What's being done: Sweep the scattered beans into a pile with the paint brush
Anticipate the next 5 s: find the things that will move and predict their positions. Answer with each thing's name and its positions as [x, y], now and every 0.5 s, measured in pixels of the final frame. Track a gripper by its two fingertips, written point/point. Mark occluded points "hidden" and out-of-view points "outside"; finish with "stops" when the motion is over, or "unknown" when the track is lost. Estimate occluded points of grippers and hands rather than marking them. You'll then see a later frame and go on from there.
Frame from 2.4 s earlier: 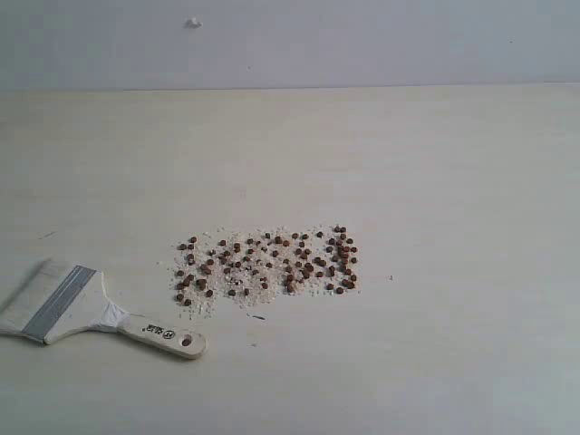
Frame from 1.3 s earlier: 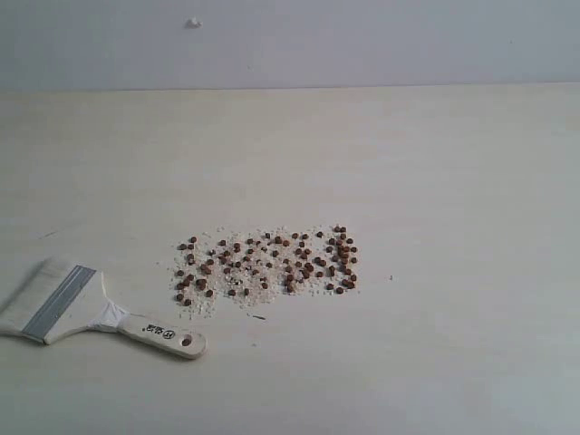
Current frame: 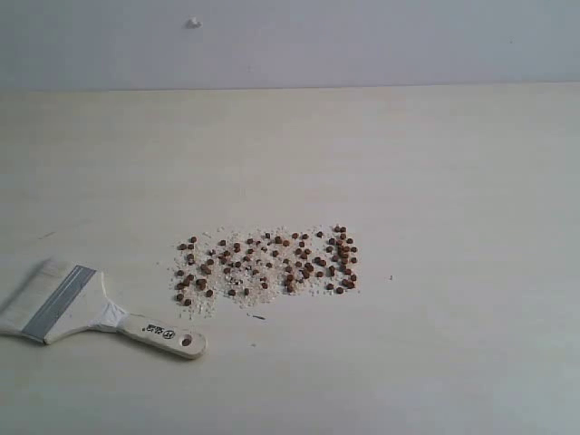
robot's left gripper: outside [42, 270]/[42, 270] [55, 265]/[55, 265] [54, 266]/[54, 266] [52, 269]/[52, 269] [36, 288]/[36, 288] [38, 289]/[38, 289] [41, 293]/[41, 293] [45, 290]/[45, 290] [45, 290]/[45, 290] [52, 286]/[52, 286]

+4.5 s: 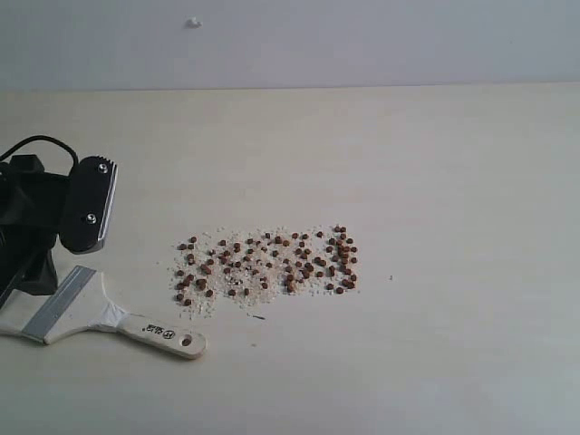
white paint brush: [89, 314] [89, 314] [89, 314] [88, 314] [87, 315] [86, 316] [85, 316] [85, 316] [85, 316] [85, 316] [78, 300]
robot's left gripper: [45, 290]/[45, 290] [52, 286]/[52, 286] [85, 293]/[75, 322] [103, 286]/[90, 330] [127, 294]/[111, 338] [120, 303]/[101, 346] [123, 304]/[105, 347] [121, 308]/[106, 342] [119, 308]/[106, 343] [112, 301]/[104, 336] [107, 288]/[102, 323]

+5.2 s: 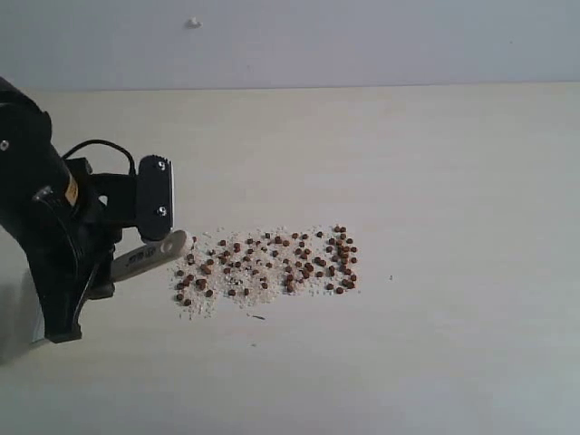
white paint brush: [74, 292] [69, 249] [125, 179] [98, 181] [89, 173] [80, 183] [96, 178] [117, 182] [154, 218] [199, 250] [196, 249]
robot's left gripper: [106, 265]/[104, 298] [81, 222]/[87, 258] [118, 158]/[142, 188] [87, 168]/[116, 194] [76, 166]/[107, 191] [66, 168]/[98, 191] [99, 172]/[131, 200] [98, 173]/[131, 196] [152, 219]/[180, 243] [206, 238]/[230, 269] [197, 240]/[220, 270]
robot's right gripper: outside outside outside outside outside outside outside [499, 144]/[499, 144] [452, 185]/[452, 185] [533, 131]/[533, 131] outside

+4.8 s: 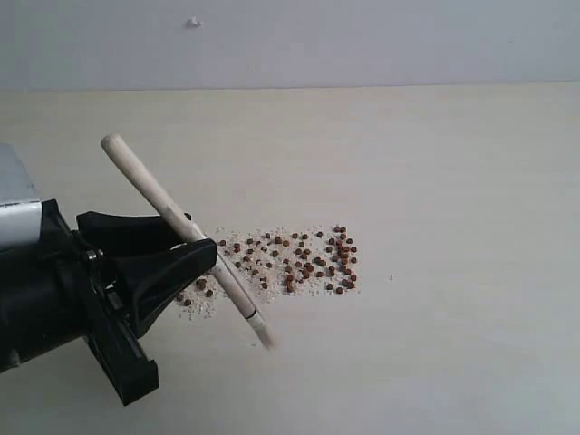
white paint brush: [195, 245] [198, 256] [198, 256] [198, 256] [197, 245] [194, 240] [193, 238] [193, 237] [193, 238] [193, 243] [193, 251]
robot's right gripper: outside outside [488, 225]/[488, 225] [483, 178]/[484, 178] [567, 80]/[567, 80] outside [566, 107]/[566, 107] [528, 129]/[528, 129] [502, 56]/[502, 57] [382, 107]/[382, 107] [448, 124]/[448, 124]

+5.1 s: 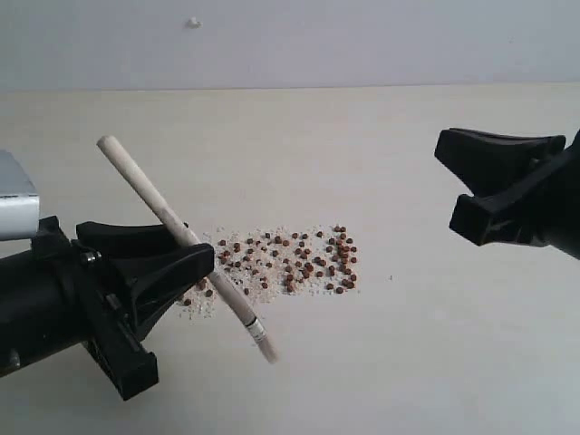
white paint brush: [193, 253] [198, 272] [198, 271] [201, 262] [200, 263] [198, 265] [200, 259] [203, 253] [204, 250] stops
robot's left gripper: [193, 242]/[217, 267] [191, 255]/[216, 279] [191, 254]/[216, 276] [193, 242]/[219, 262] [191, 245]/[218, 264] [187, 251]/[214, 270] [191, 239]/[219, 258] [191, 240]/[218, 258] [192, 239]/[219, 258] [196, 233]/[223, 252] [196, 233]/[223, 251]
robot's right gripper: [440, 142]/[440, 142] [386, 174]/[387, 174] [355, 208]/[355, 208] [308, 205]/[331, 184] [249, 231]/[275, 204] [236, 191]/[273, 159] [198, 223]/[239, 175] [194, 205]/[240, 159] [190, 216]/[238, 167] [183, 209]/[232, 168] [178, 211]/[226, 168]

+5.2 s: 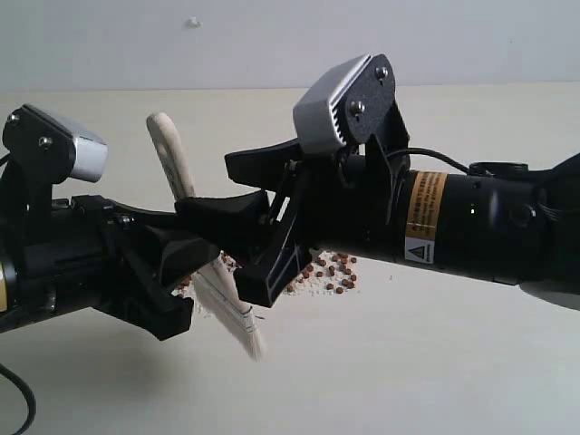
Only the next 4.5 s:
white paint brush: [205, 247] [216, 256] [226, 261] [230, 258] stops
robot's left gripper: [196, 233]/[223, 251] [201, 250]/[227, 268] [225, 241]/[251, 258] stops
robot's right gripper: [177, 212]/[225, 168] [186, 219]/[233, 174] [202, 197]/[251, 161] [203, 199]/[251, 159] [177, 182]/[226, 138] [188, 196]/[237, 157] [186, 190]/[236, 154] [186, 190]/[236, 155] [181, 205]/[231, 173] [180, 191]/[220, 166]

